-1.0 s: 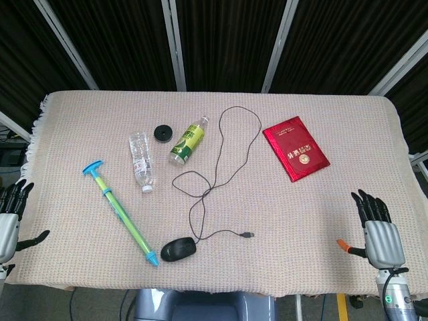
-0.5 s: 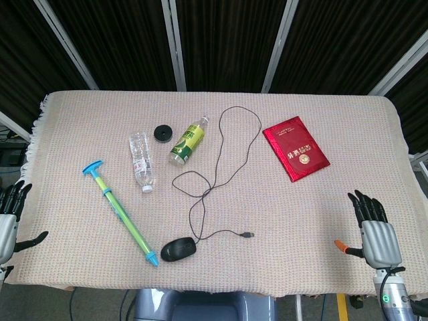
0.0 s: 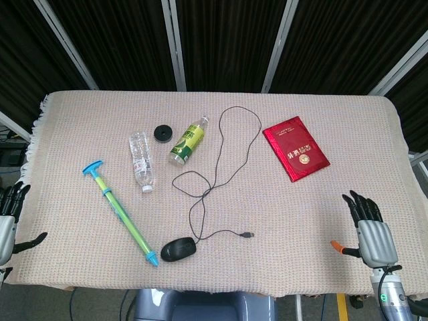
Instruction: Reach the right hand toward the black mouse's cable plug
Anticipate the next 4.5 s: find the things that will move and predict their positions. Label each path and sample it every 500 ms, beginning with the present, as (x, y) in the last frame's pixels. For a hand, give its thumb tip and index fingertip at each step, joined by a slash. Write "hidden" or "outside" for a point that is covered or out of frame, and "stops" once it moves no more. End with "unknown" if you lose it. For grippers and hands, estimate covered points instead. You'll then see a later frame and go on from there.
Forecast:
black USB cable plug: (247, 235) (247, 235) (247, 235) (247, 235) (247, 235) (247, 234) (248, 232) (248, 233) (250, 230) (255, 211)
right robot hand: (332, 241)/(343, 195) (301, 236)/(302, 209) (262, 239)/(263, 222) (246, 239)/(247, 224) (245, 239)/(246, 225) (245, 239)/(246, 227) (245, 236)/(247, 229) (244, 237)/(246, 227) (245, 233)/(248, 227) (250, 215)/(253, 208)

